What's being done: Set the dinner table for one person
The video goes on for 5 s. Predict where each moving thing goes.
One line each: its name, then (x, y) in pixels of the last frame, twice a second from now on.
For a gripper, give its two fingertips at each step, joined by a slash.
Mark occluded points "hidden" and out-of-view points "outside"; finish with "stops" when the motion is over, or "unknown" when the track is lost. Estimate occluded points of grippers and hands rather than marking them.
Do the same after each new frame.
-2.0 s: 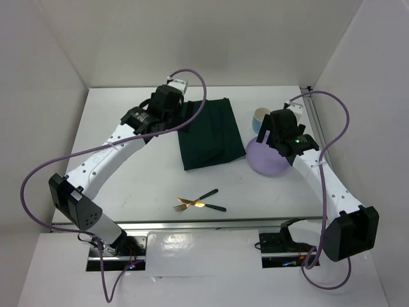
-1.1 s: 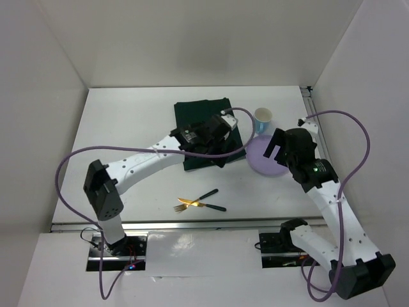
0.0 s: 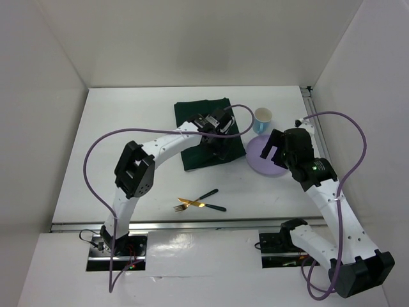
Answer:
dark green cloth placemat: (209, 134) (209, 134) (201, 136) (178, 141) (173, 142) (173, 142) (172, 138) (174, 128) (180, 144) stops
robot's left gripper: (205, 149)/(222, 157) (206, 148)/(214, 151) (195, 135)/(195, 135) (134, 160)/(147, 148) (115, 164)/(127, 149) (126, 186)/(137, 170) (133, 172)/(133, 172) (126, 137)/(126, 137) (135, 164)/(135, 164) (134, 172)/(134, 172) (134, 171)/(134, 171)
robot's right gripper: (264, 150)/(286, 159) (263, 151)/(285, 159) (251, 149)/(267, 155) (225, 149)/(240, 157) (217, 162)/(230, 170) (214, 162)/(228, 174) (218, 165)/(219, 166) (219, 141)/(219, 141) (225, 160)/(238, 171) (230, 181)/(242, 194) (218, 169)/(223, 176)

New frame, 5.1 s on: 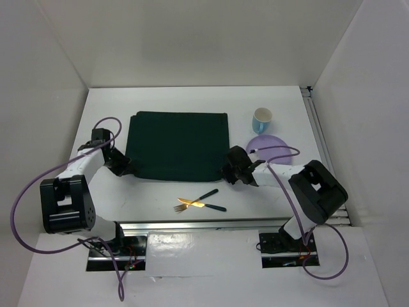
dark green cloth placemat: (178, 146) (179, 134) (176, 143) (185, 115) (190, 121) (191, 137) (190, 149) (190, 149) (191, 145) (192, 140) (192, 139)
robot's left gripper: (134, 171)/(134, 171) (128, 136)/(128, 136) (116, 109)/(116, 109) (128, 90)/(128, 90) (138, 87)/(138, 87) (126, 143)/(138, 131) (144, 140)/(149, 137) (140, 130)/(150, 126) (150, 141)/(154, 139) (152, 133)/(158, 130) (147, 125)/(161, 120)
robot's right gripper: (220, 172)/(222, 175) (222, 142)/(223, 144) (233, 121)/(235, 122) (233, 92)/(235, 93) (239, 85)/(241, 87) (241, 137)/(258, 147) (234, 147)/(234, 147) (230, 134)/(231, 134) (229, 133)/(230, 133) (230, 126)/(231, 126) (222, 116)/(233, 118)

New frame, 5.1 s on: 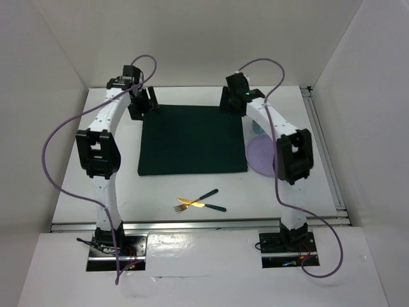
light blue mug: (262, 120) (262, 120) (261, 120) (260, 121) (249, 94) (231, 108) stops
robot's left gripper: (145, 119)/(160, 114) (141, 125)/(157, 120) (142, 132)/(158, 127) (142, 132)/(158, 128) (143, 129)/(159, 125) (143, 131)/(159, 127) (143, 135)/(159, 131) (139, 136)/(156, 132) (139, 144)/(155, 140) stops
robot's right gripper: (223, 111)/(235, 113) (264, 99)/(280, 107) (263, 114)/(275, 119) (270, 120)/(270, 120) (257, 86)/(257, 86) (241, 105)/(241, 105) (238, 108)/(243, 109) (241, 88)/(259, 94) (221, 184)/(234, 182) (203, 213)/(214, 204) (208, 209)/(214, 204)

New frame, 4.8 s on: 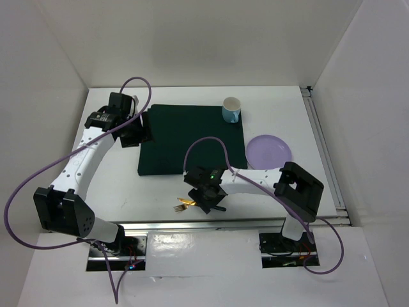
gold knife with dark handle: (202, 205) (203, 200) (193, 184) (206, 158) (229, 147) stops
gold fork with dark handle: (196, 201) (205, 193) (202, 185) (200, 180) (200, 180) (200, 180) (200, 180) (200, 180) (200, 180) (200, 182) (197, 189)
robot's left gripper: (138, 144)/(154, 140) (138, 145)/(154, 141) (139, 145)/(154, 141) (133, 141)/(150, 136) (130, 138)/(146, 131) (134, 143)/(150, 137) stops
robot's right gripper: (207, 211)/(216, 202) (210, 206)/(210, 206) (193, 196)/(195, 194) (208, 164)/(210, 164) (230, 154)/(232, 154) (230, 154)/(232, 154) (227, 148)/(236, 149) (218, 164)/(228, 161) (207, 179)/(216, 172) (204, 185)/(213, 177) (200, 194)/(202, 192)

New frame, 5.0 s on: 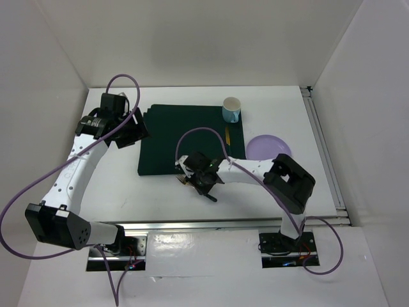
gold fork with dark handle: (197, 189) (192, 188) (165, 138) (158, 140) stops
purple plate: (268, 155) (268, 155) (268, 155) (268, 155) (268, 155) (268, 155) (268, 155) (268, 155) (272, 144) (220, 117) (192, 134)
robot's left gripper: (134, 142)/(150, 135) (131, 137)/(148, 130) (123, 122)/(140, 113) (126, 128)/(142, 120) (127, 131)/(143, 122) (130, 129)/(147, 121) (135, 129)/(151, 121) (136, 130)/(152, 123) (137, 129)/(153, 122) (136, 129)/(152, 122) (131, 128)/(148, 120)
robot's right gripper: (201, 193)/(202, 191) (196, 192)/(198, 189) (162, 142)/(165, 142) (155, 143)/(157, 144) (150, 140)/(163, 144) (216, 120)/(229, 125) (280, 159)/(287, 170) (274, 166)/(280, 177) (283, 167)/(283, 167) (252, 116)/(252, 117) (213, 141)/(213, 141)

